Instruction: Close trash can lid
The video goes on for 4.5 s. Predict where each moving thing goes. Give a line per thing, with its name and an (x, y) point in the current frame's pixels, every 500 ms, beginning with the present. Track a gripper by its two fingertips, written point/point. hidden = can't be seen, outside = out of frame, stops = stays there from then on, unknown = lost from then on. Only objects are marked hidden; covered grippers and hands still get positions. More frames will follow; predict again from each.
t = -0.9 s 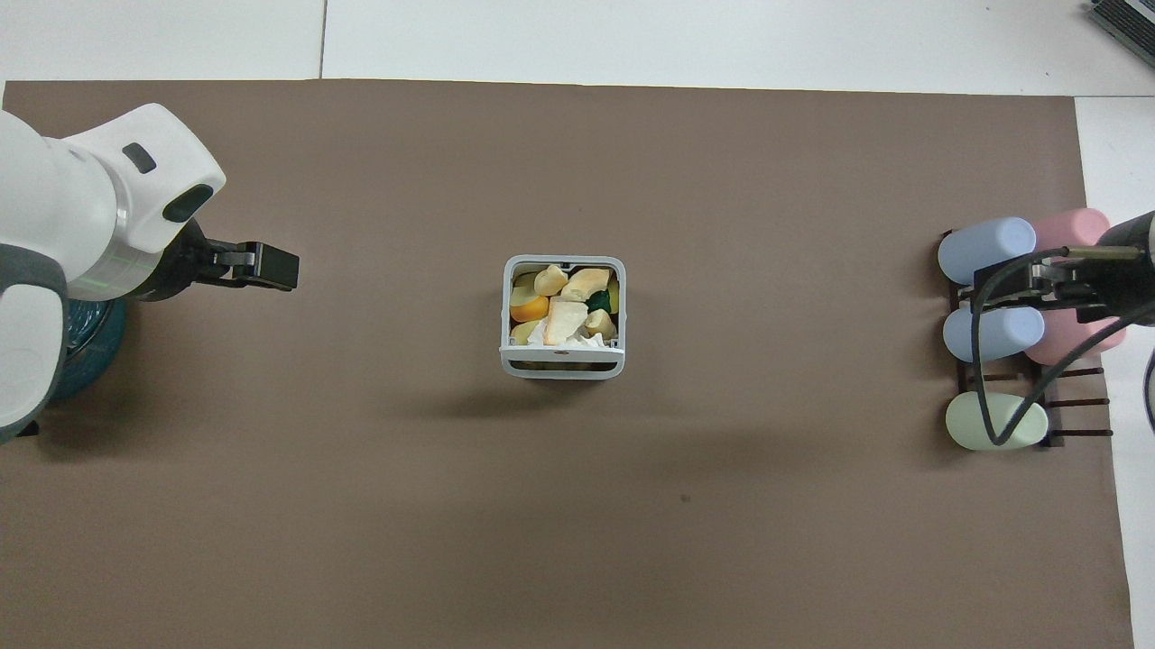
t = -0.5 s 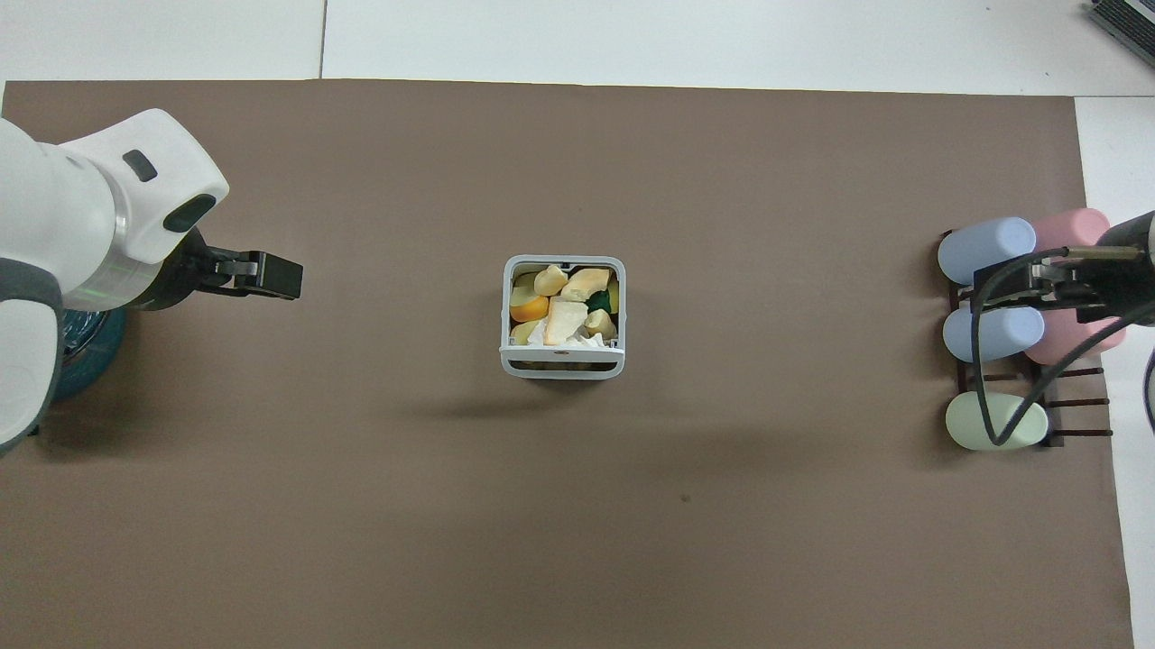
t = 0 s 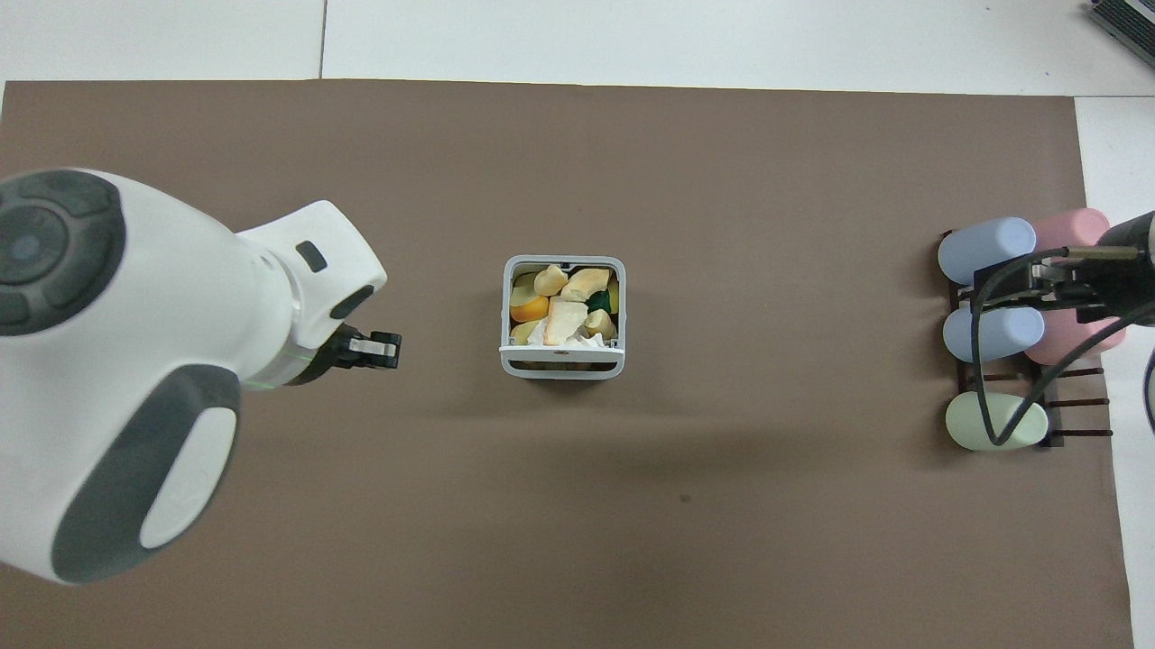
white trash can lid: (563, 361) (563, 361) (563, 341) (563, 324) stops
robot's left gripper: (372, 352)/(338, 348) (499, 402)/(477, 401) (559, 338)/(540, 340) (557, 279)/(538, 283) (558, 281)/(542, 284) (557, 281)/(549, 283) (560, 281)/(552, 282) (505, 255)/(491, 258) (353, 243)/(330, 245) (277, 243)/(180, 246)

